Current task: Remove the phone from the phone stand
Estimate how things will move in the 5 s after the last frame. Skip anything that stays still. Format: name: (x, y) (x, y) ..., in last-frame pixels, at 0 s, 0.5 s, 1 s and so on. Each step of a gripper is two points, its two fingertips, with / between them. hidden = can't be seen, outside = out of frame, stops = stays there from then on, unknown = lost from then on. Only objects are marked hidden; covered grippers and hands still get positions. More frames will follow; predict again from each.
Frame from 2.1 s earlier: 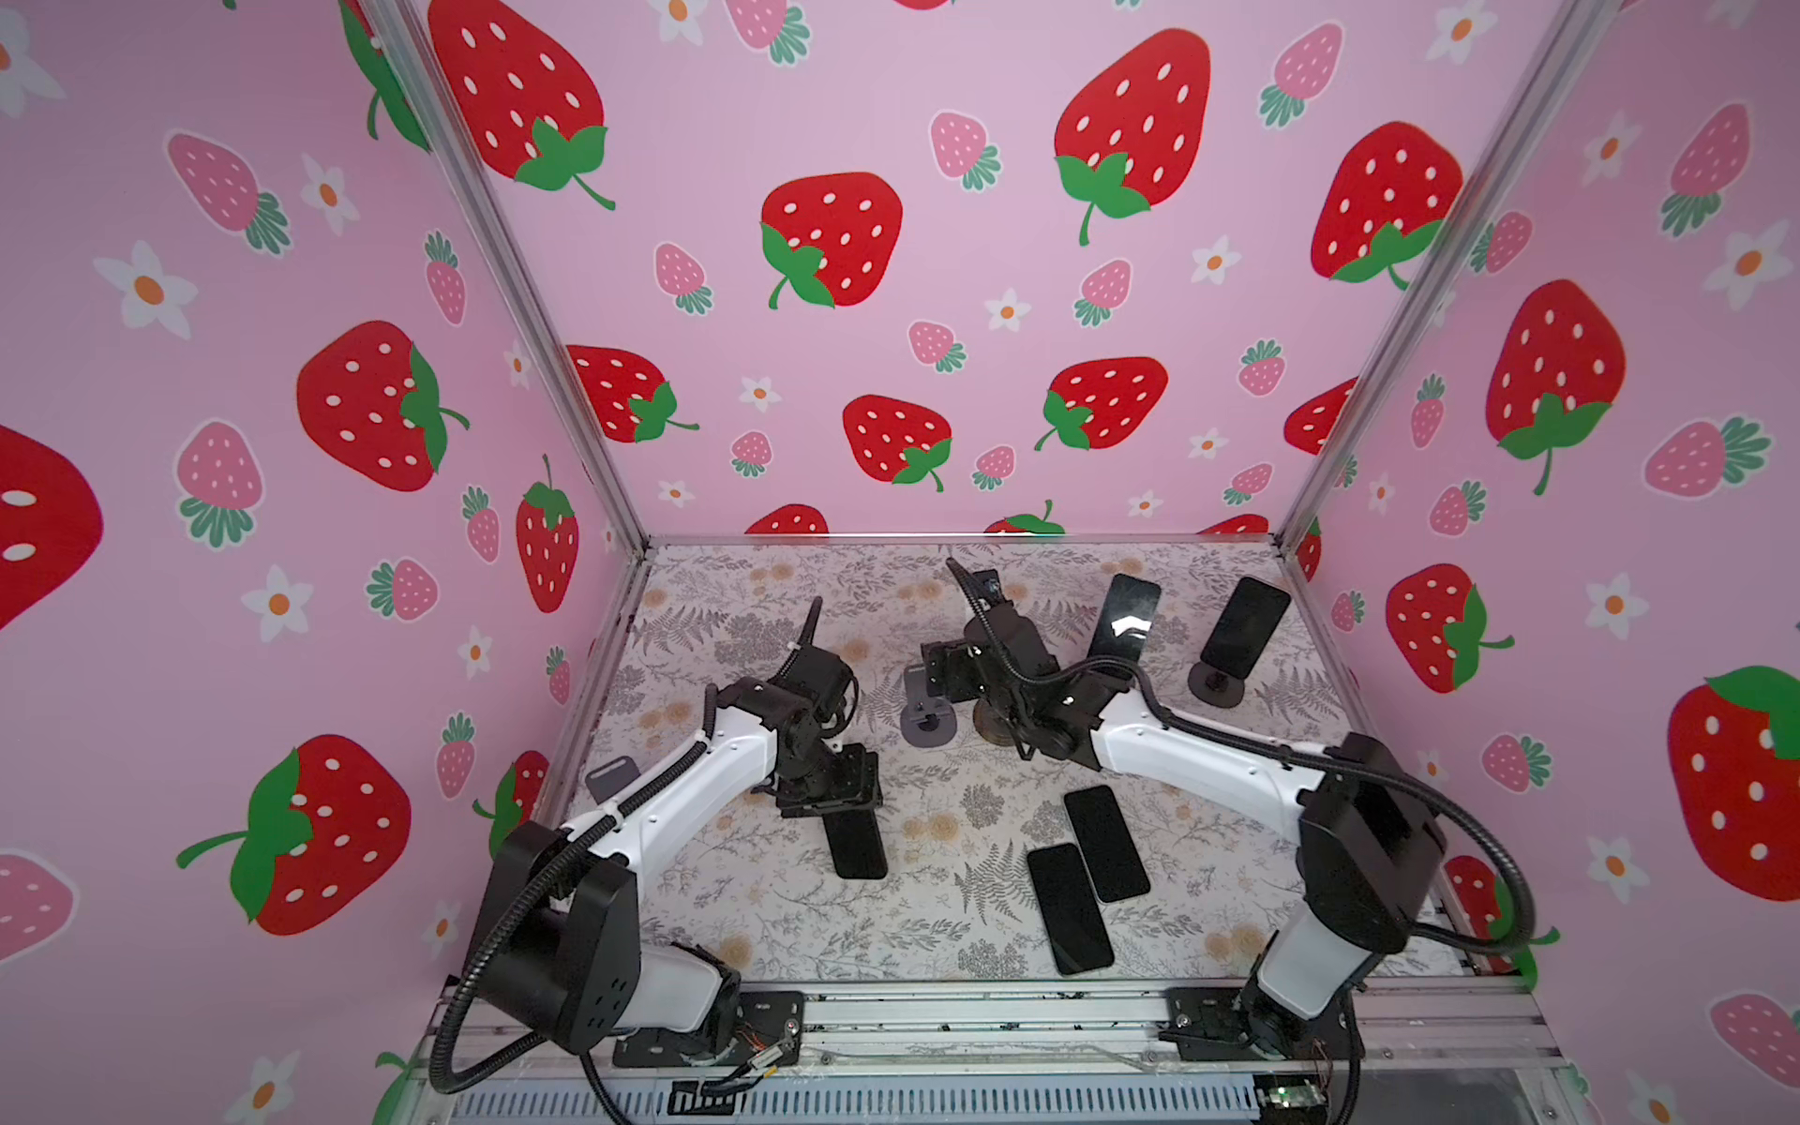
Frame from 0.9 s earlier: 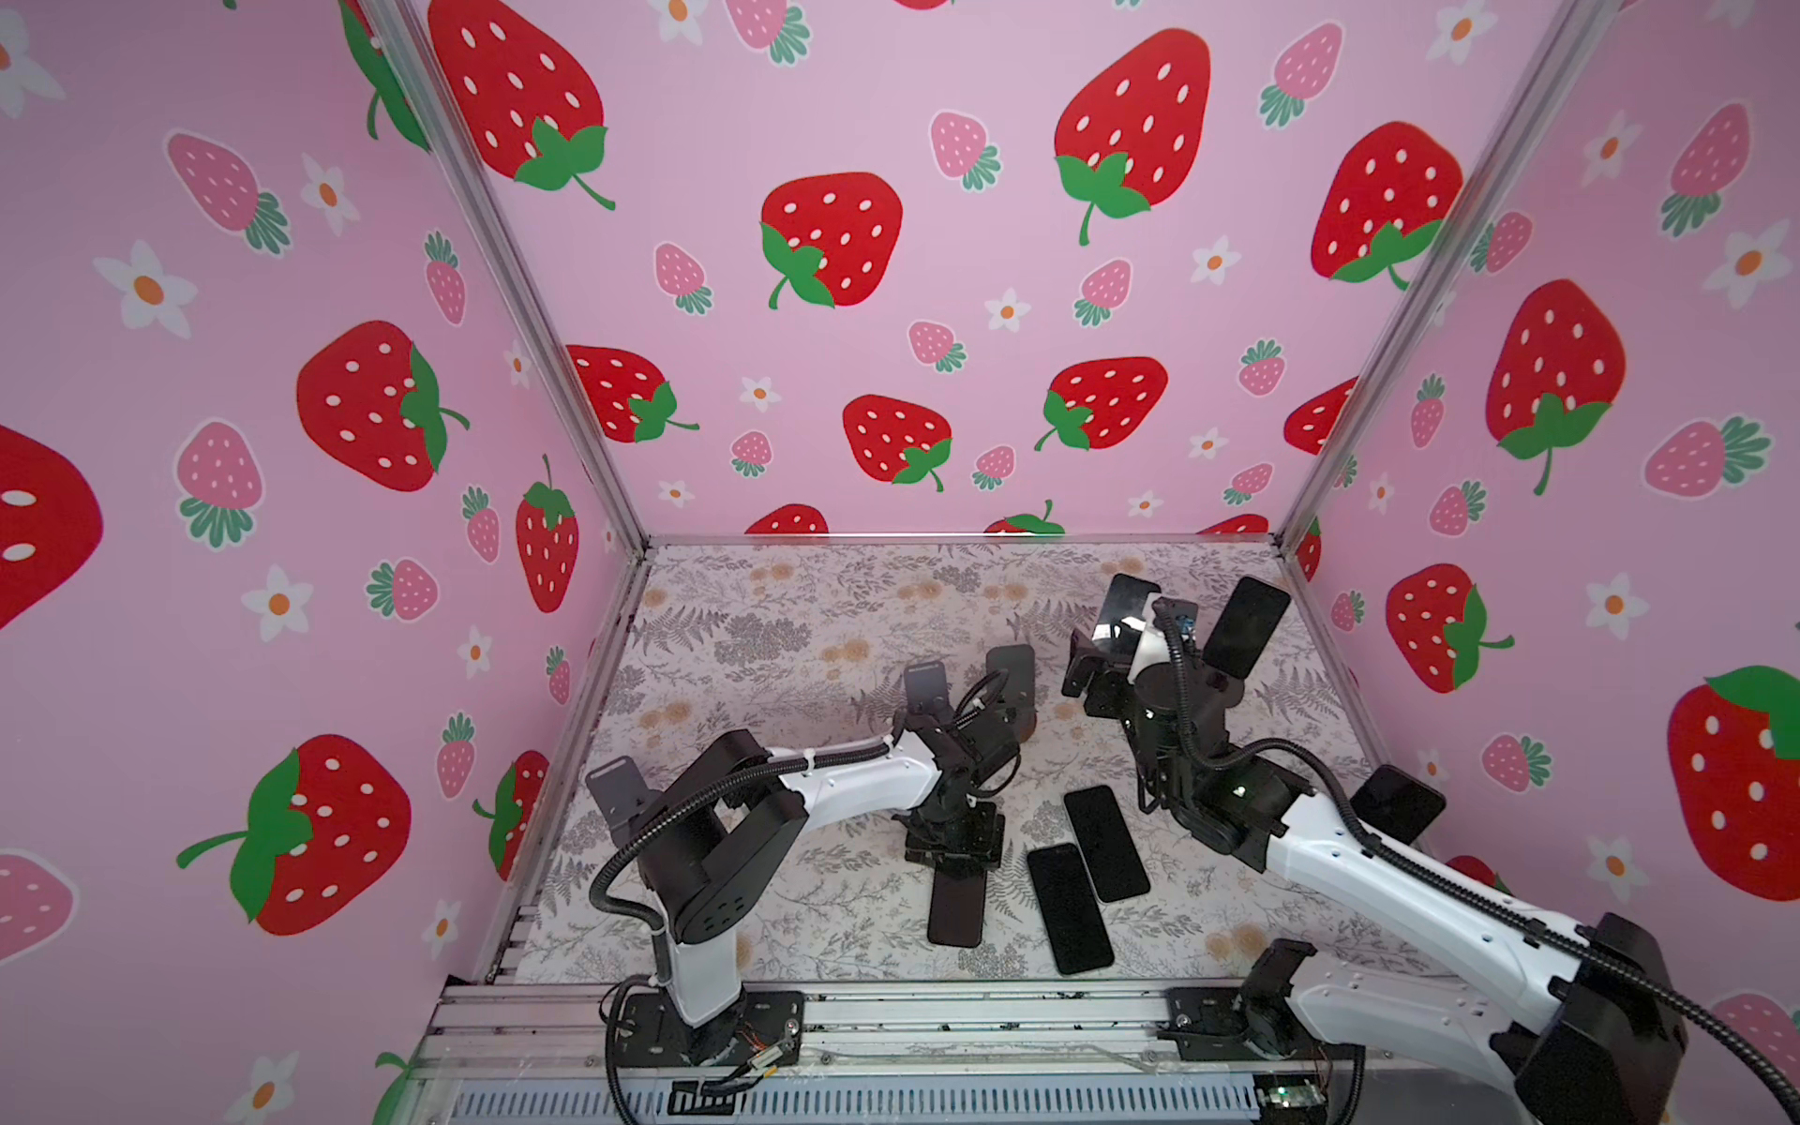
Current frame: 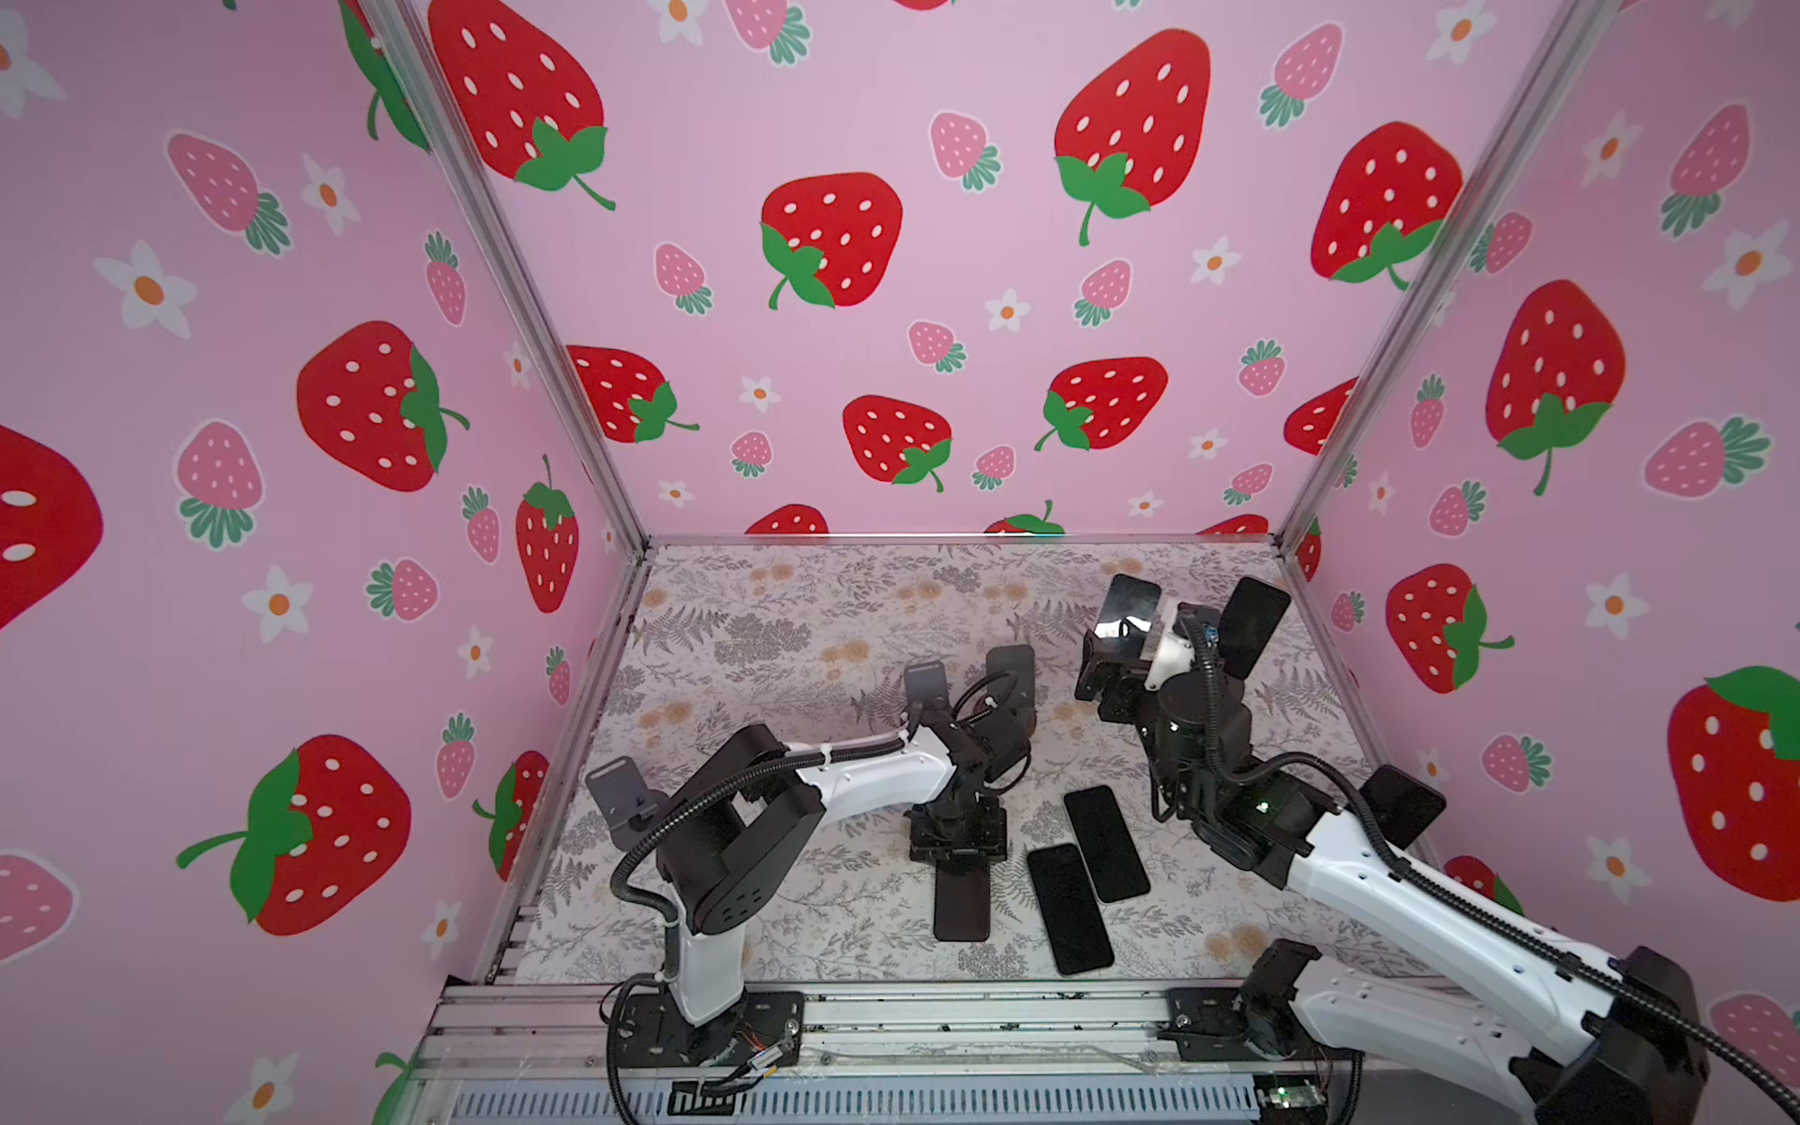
black phone: (962, 883) (965, 883) (967, 880) (976, 885) (985, 891) (987, 892) (987, 892) (987, 892) (987, 892) (991, 893) (1005, 897)
robot's left gripper: (941, 859)/(992, 858) (942, 860)/(994, 859) (943, 861)/(997, 859) (965, 863)/(1017, 858) (961, 859)/(1011, 846) (857, 773)/(909, 758) (798, 769)/(850, 749) (785, 769)/(837, 747) (769, 770)/(820, 745) stops
robot's right gripper: (1093, 636)/(1163, 650) (1096, 640)/(1165, 653) (1099, 643)/(1169, 656) (1093, 645)/(1161, 657) (1068, 666)/(1134, 671) (1008, 760)/(1066, 761) (967, 814)/(1029, 813) (945, 876)/(1003, 838) (929, 903)/(975, 844) (942, 925)/(982, 860) (975, 922)/(1020, 862)

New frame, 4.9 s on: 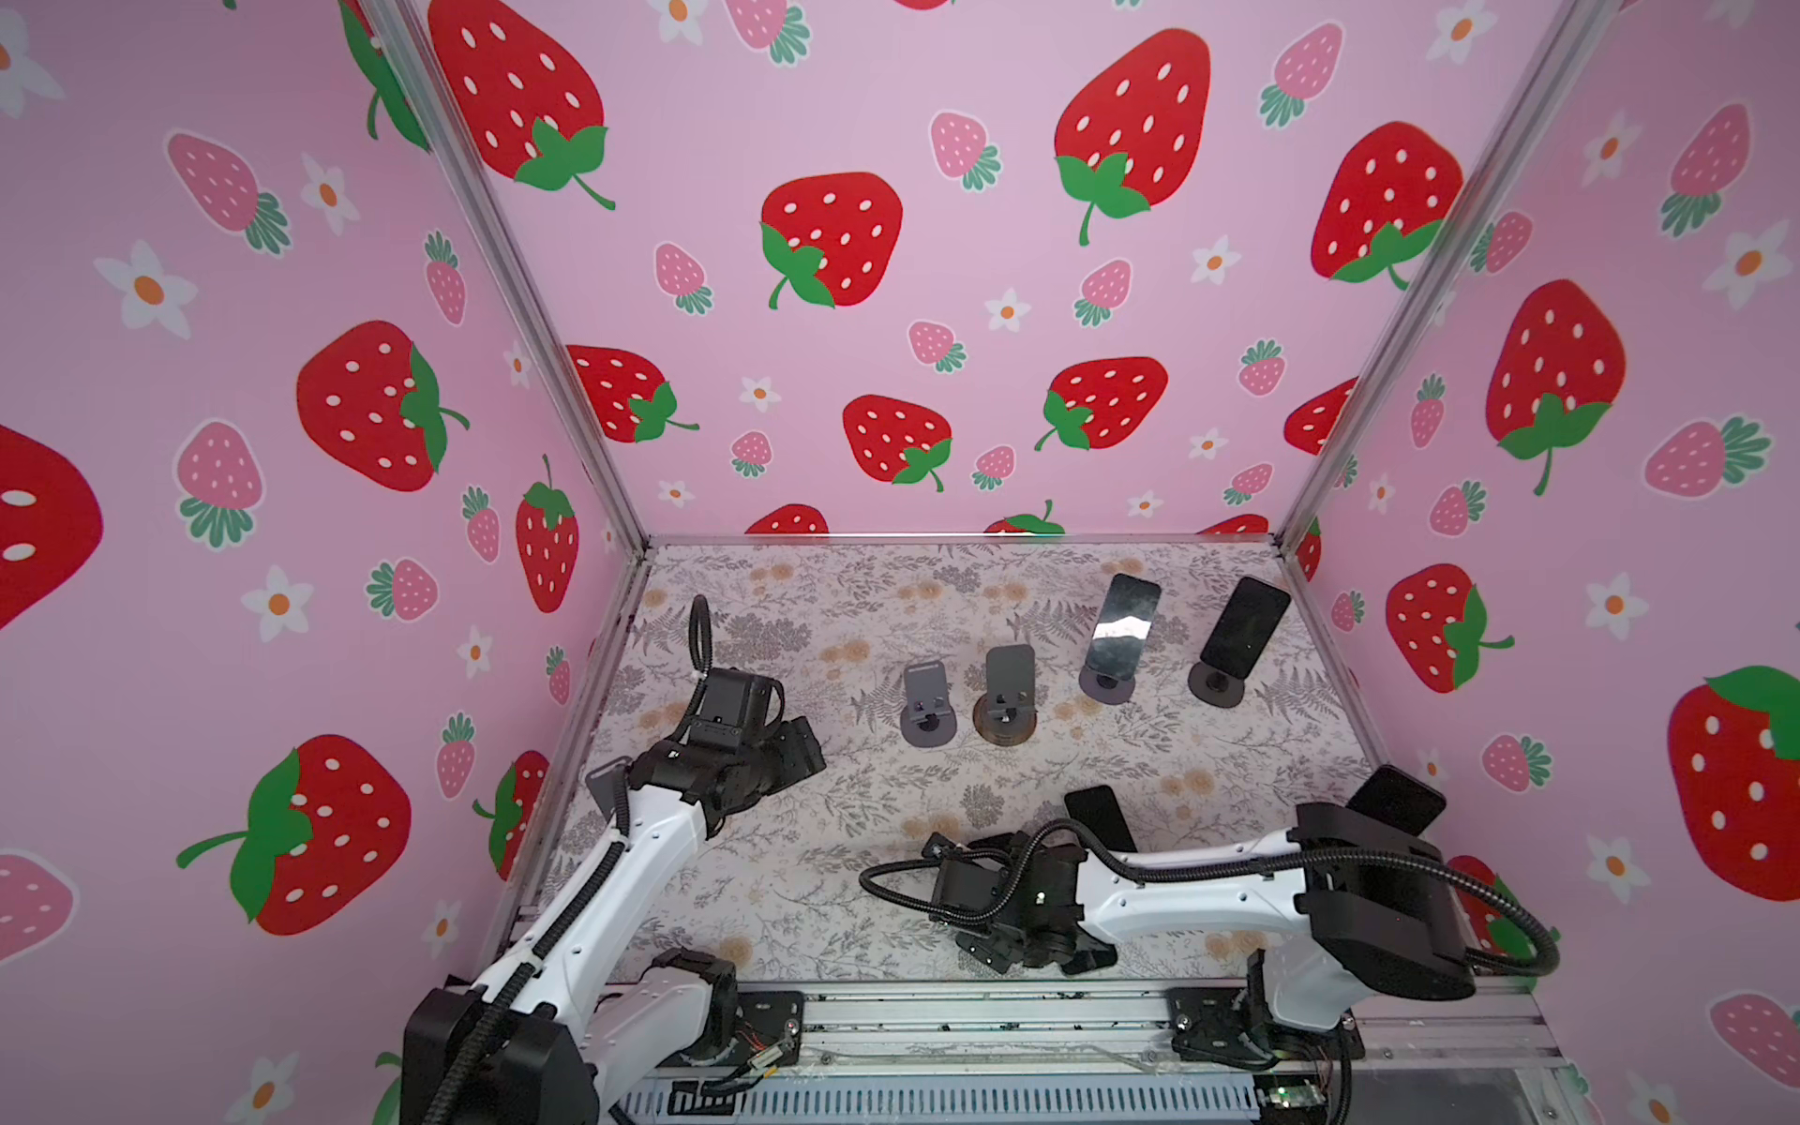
robot's left gripper: (765, 771)/(816, 746) (768, 764)/(819, 739) (757, 700)/(822, 673) (757, 693)/(824, 670) (779, 697)/(842, 675) (830, 688)/(896, 677) (855, 679)/(923, 674) (869, 679)/(936, 675) (873, 680)/(940, 677) (883, 684)/(949, 680) (888, 682)/(953, 677)
robot's right gripper: (973, 924)/(1018, 863) (955, 864)/(1013, 815) (1059, 652)/(1131, 654) (1169, 571)/(1237, 601) (1304, 620)/(1368, 678) (1412, 707)/(1474, 780) (1387, 744)/(1446, 815) (1359, 761)/(1414, 823) (1346, 760)/(1401, 824) stops

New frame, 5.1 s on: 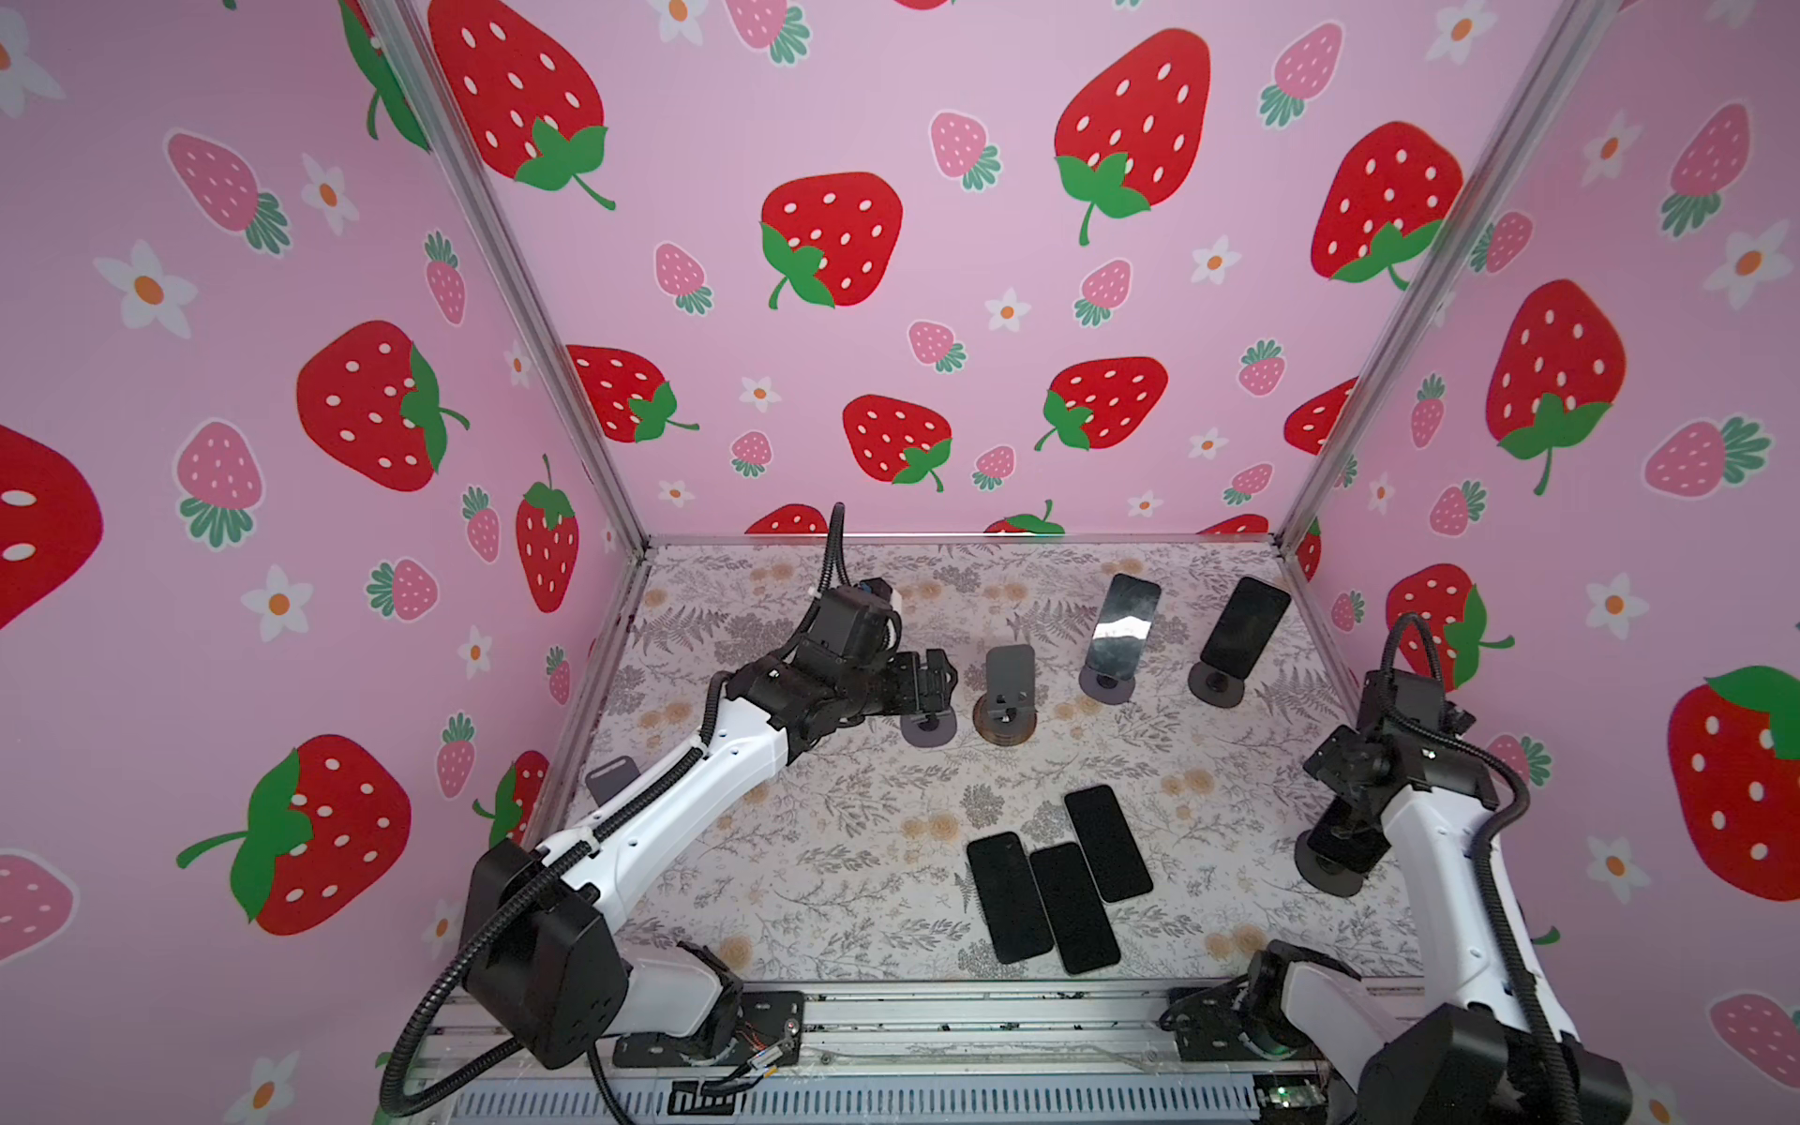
robot's left gripper: (889, 681)/(954, 677) (892, 683)/(957, 678) (896, 688)/(960, 684) (900, 688)/(963, 684) (908, 676)/(971, 672) (921, 665)/(983, 659) (934, 671)/(994, 661) (946, 664)/(1004, 654) (953, 669)/(1010, 658) (947, 674)/(1004, 663) (932, 698)/(991, 689)
robot's right gripper: (1345, 762)/(1411, 824) (1351, 768)/(1406, 818) (1357, 768)/(1410, 816) (1341, 758)/(1410, 818) (1342, 744)/(1415, 804) (1337, 757)/(1416, 810) (1332, 764)/(1410, 814) (1324, 760)/(1402, 807) (1339, 743)/(1420, 789) (1323, 668)/(1408, 701) (1336, 678)/(1427, 699)

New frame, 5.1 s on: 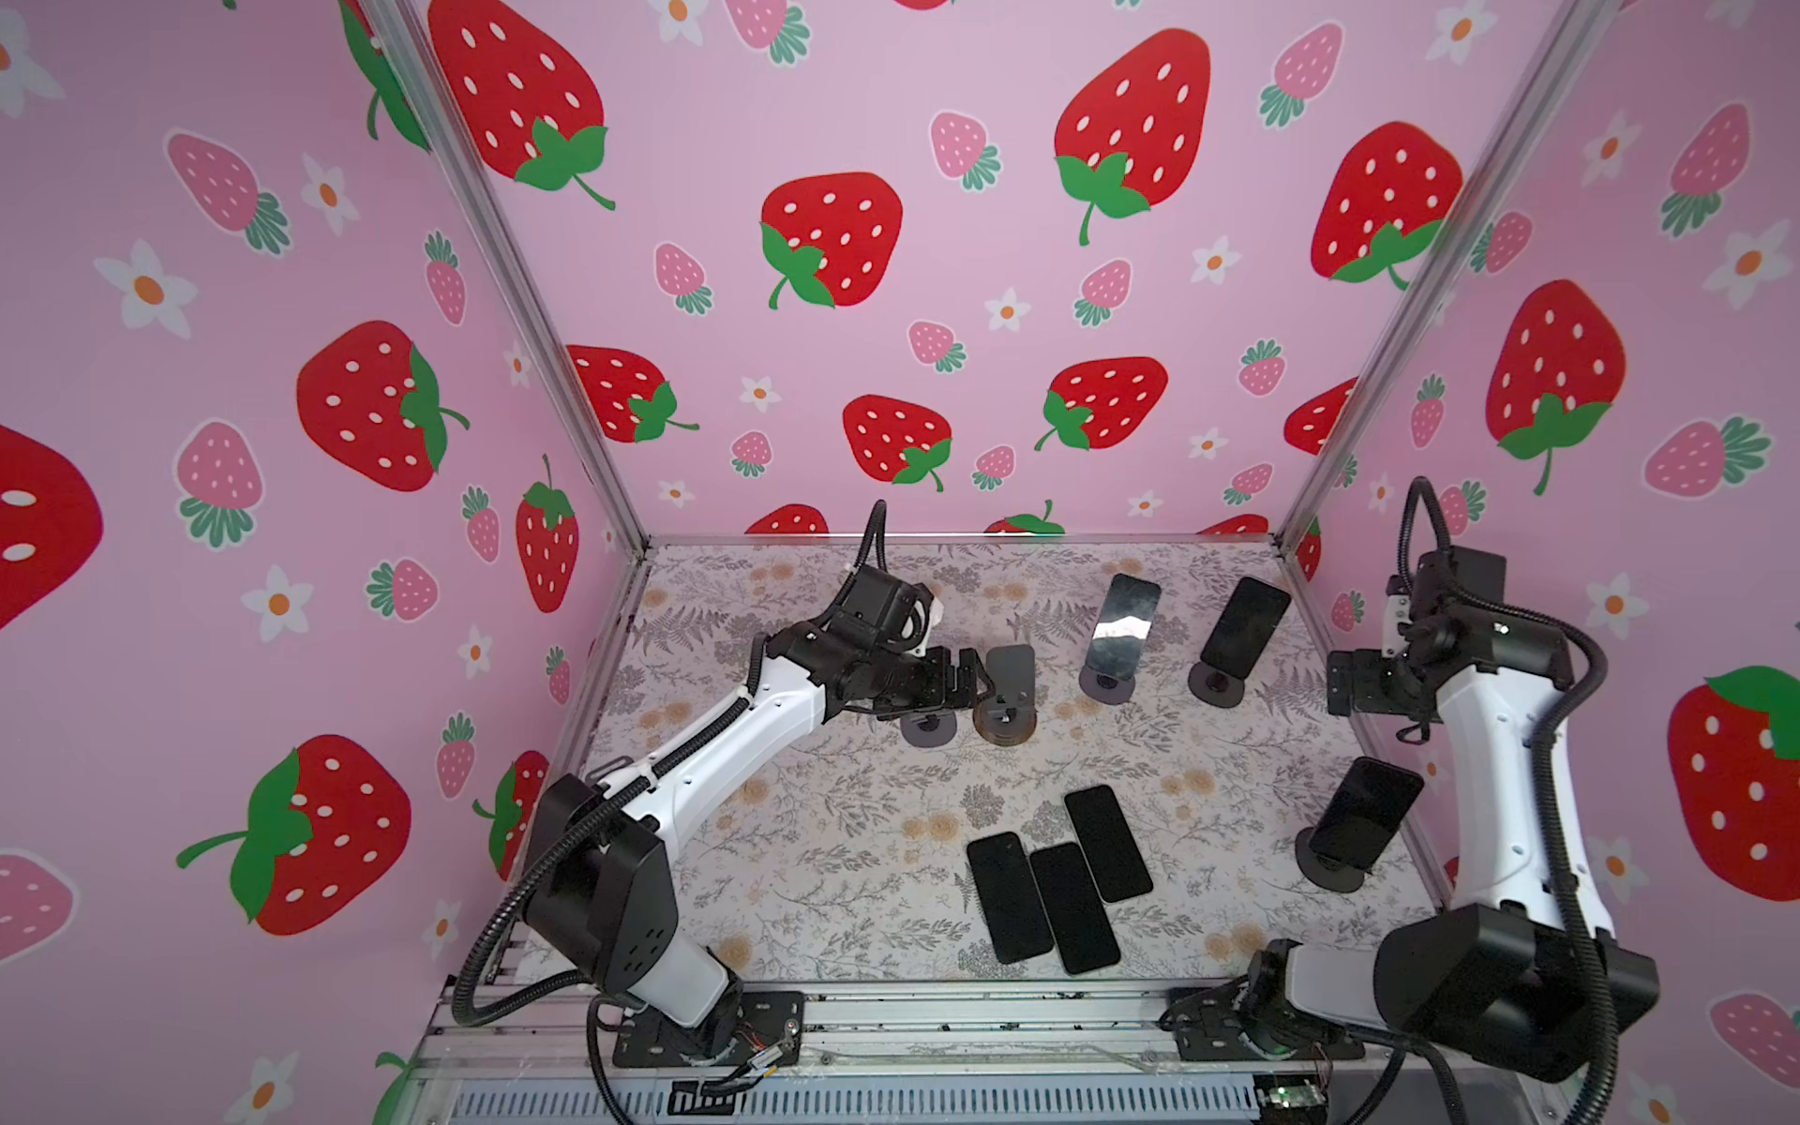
black phone: (1364, 813) (1364, 813) (1364, 813) (1364, 813) (1364, 813) (1363, 812) (1361, 810) (1360, 809) (1344, 803) (1315, 794) (1277, 784)
robot's right gripper: (1342, 690)/(1437, 703) (1326, 762)/(1416, 753) (1347, 764)/(1442, 771) (1343, 778)/(1438, 791) (1338, 779)/(1426, 790) (1340, 769)/(1416, 777) (1336, 766)/(1407, 770) (1332, 765)/(1400, 768) (1315, 761)/(1381, 760) (1276, 747)/(1338, 738) (1237, 741)/(1293, 724)

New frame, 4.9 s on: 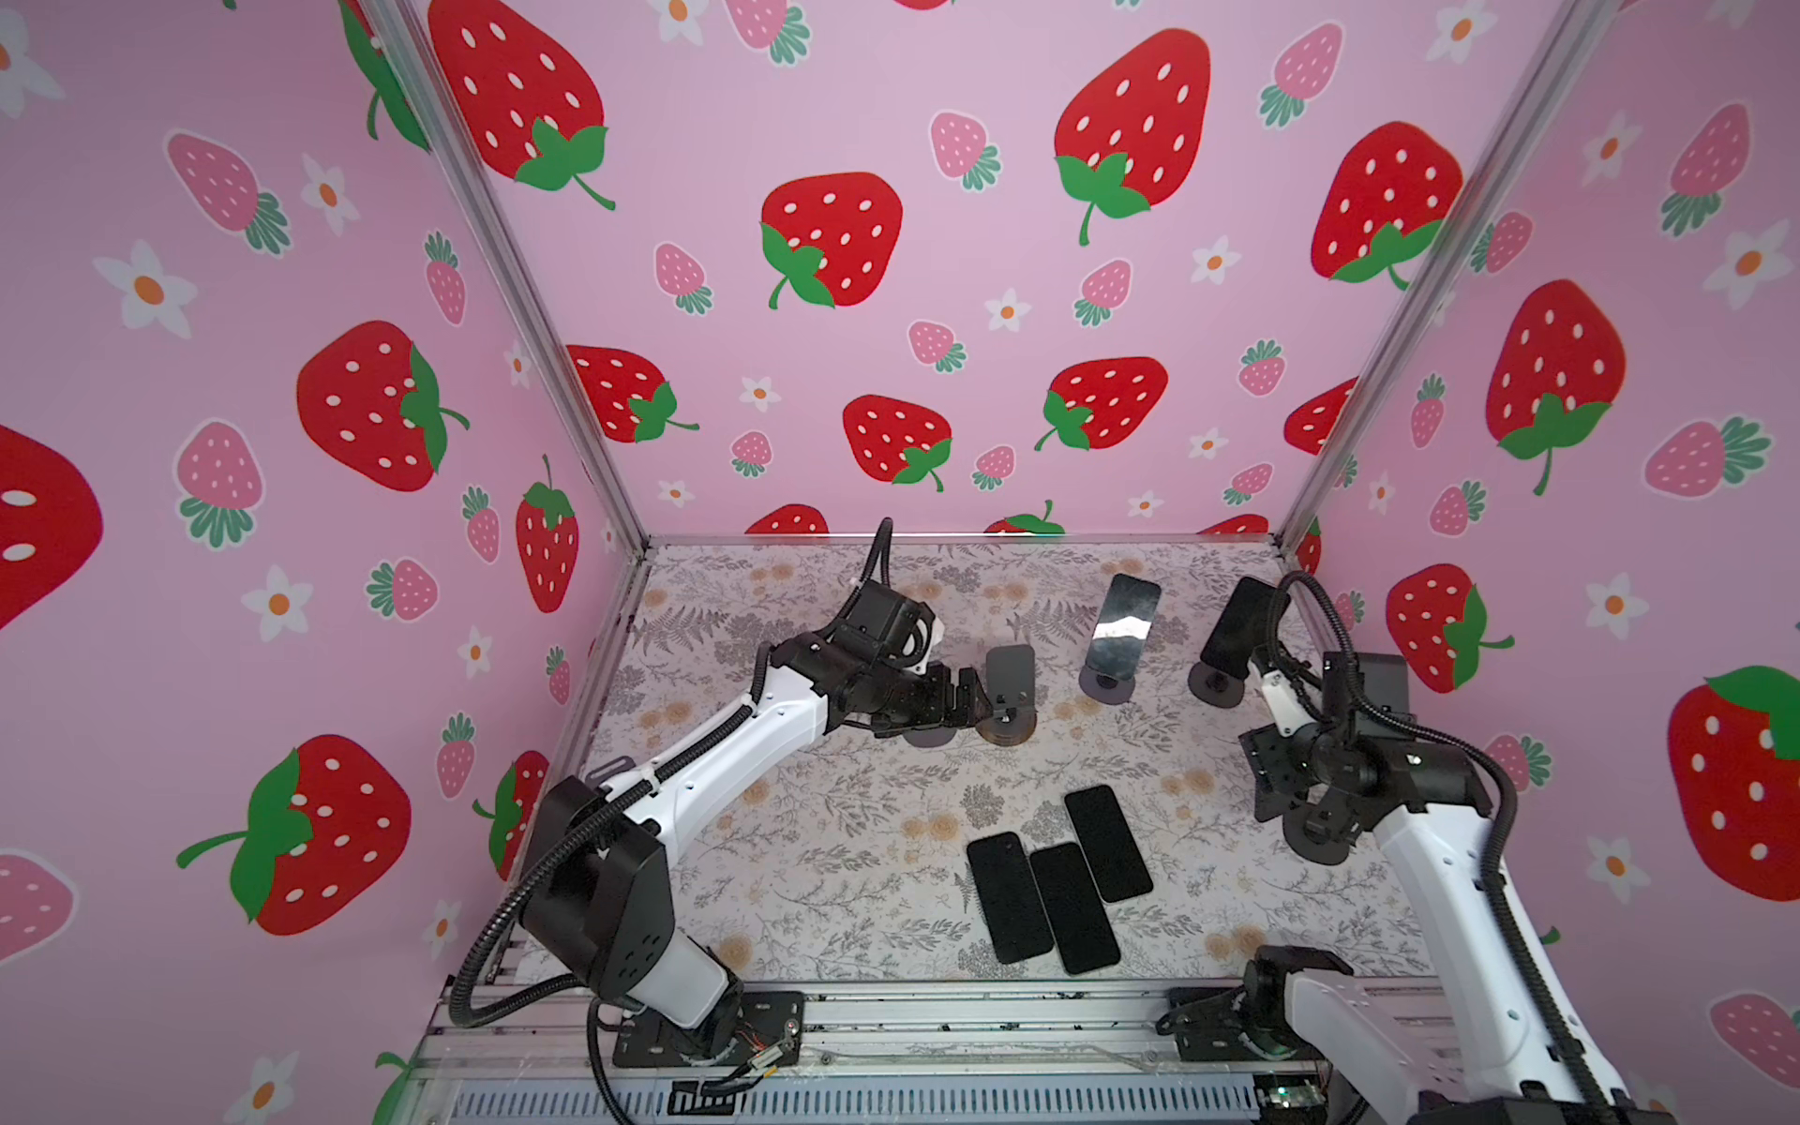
black phone: (1288, 785) (1232, 779) (1197, 784) (1172, 789) (1167, 790) stops
robot's left gripper: (929, 719)/(989, 710) (928, 711)/(988, 703) (922, 700)/(981, 689) (910, 696)/(969, 683) (898, 697)/(956, 683) (894, 698)/(952, 683) (891, 703)/(949, 688) stops
robot's right gripper: (1244, 741)/(1302, 725) (1194, 748)/(1243, 723) (1157, 758)/(1198, 729) (1129, 759)/(1166, 729) (1116, 754)/(1152, 728) (1108, 752)/(1147, 734) stops

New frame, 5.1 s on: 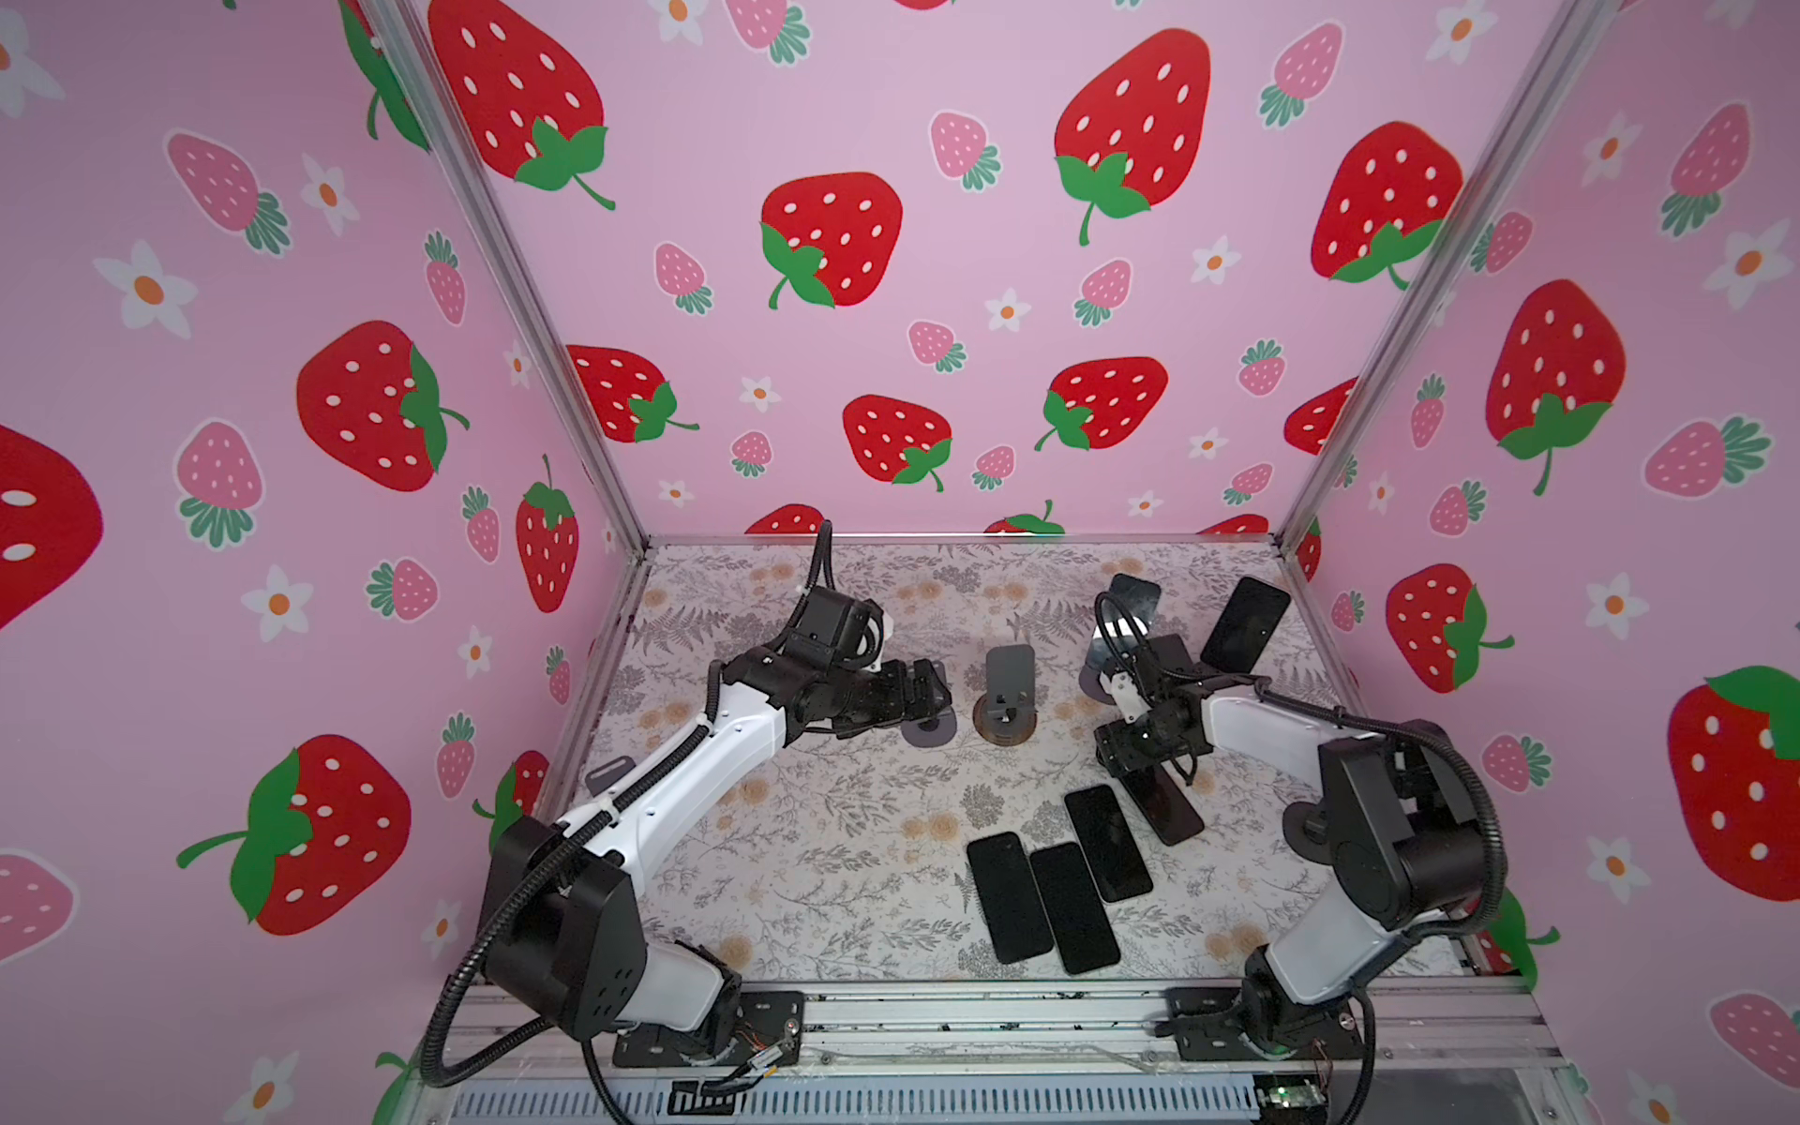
robot's left gripper: (889, 712)/(947, 697) (890, 712)/(947, 696) (891, 708)/(949, 691) (911, 693)/(973, 683) (904, 656)/(968, 649) (825, 714)/(894, 710) stops
robot's right gripper: (1095, 751)/(1139, 740) (1089, 752)/(1145, 738) (1098, 728)/(1159, 717) (1230, 639)/(1314, 658) (1312, 564)/(1393, 604) (1278, 559)/(1353, 591) (1253, 537)/(1323, 565) (1229, 573)/(1295, 598) stops

